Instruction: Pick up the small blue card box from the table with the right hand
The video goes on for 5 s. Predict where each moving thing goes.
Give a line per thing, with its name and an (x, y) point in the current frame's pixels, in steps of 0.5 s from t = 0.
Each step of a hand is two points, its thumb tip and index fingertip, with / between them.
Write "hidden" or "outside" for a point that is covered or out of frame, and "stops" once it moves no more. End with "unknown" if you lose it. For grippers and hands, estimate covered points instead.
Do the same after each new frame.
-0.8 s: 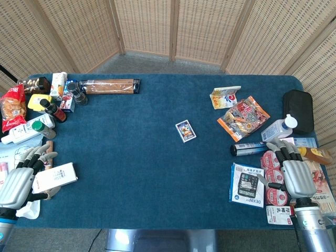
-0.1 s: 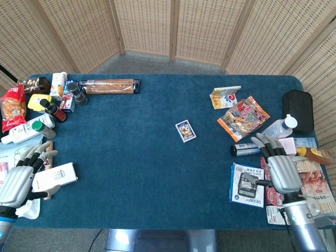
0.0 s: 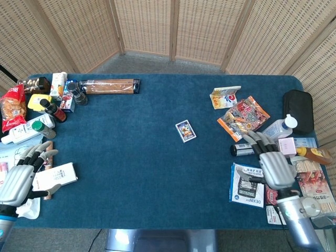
small blue card box: (186, 131) (186, 131) (186, 131) (186, 131) (186, 131) (186, 130) (187, 128) (192, 125) stops
right robot hand: (237, 171)/(243, 136) (213, 156)/(216, 122) (193, 148)/(194, 116) (181, 145)/(181, 116) (178, 143)/(178, 115) (180, 141)/(179, 113) (186, 138)/(187, 111) (196, 134)/(195, 107) (193, 136)/(192, 112) (195, 135)/(193, 115) (195, 131)/(192, 113)

